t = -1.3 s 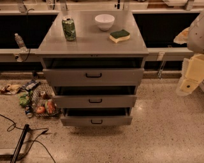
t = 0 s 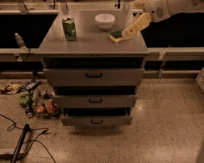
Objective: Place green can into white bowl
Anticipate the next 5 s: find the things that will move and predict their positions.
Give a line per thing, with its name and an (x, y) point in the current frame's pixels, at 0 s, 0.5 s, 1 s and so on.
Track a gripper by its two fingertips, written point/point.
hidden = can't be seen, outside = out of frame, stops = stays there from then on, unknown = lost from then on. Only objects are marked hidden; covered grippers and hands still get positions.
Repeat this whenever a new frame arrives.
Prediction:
green can: (69, 29) (69, 29) (69, 29) (69, 29) (69, 29) (69, 29) (69, 29) (69, 29) (69, 28) (83, 19) (93, 10)
robot gripper: (123, 34)/(131, 4) (105, 23)/(113, 1) (101, 18)/(107, 1) (87, 23)/(95, 5) (73, 26)/(81, 10) (66, 28)/(72, 12) (63, 30)/(68, 15) (61, 30)/(66, 18) (62, 28)/(64, 22) (75, 18)/(78, 13) (85, 9)/(89, 4)

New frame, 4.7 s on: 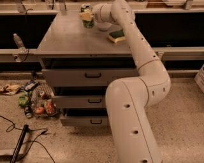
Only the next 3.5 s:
green can: (87, 16) (95, 8) (101, 4) (103, 7) (104, 9) (103, 13) (104, 17) (104, 17)
robot gripper: (80, 15)/(82, 10) (88, 8)/(91, 3) (94, 3)/(97, 0) (97, 5)/(100, 1) (97, 7)/(101, 3) (94, 9)/(100, 4) (88, 11)/(99, 1) (96, 4)/(106, 0)

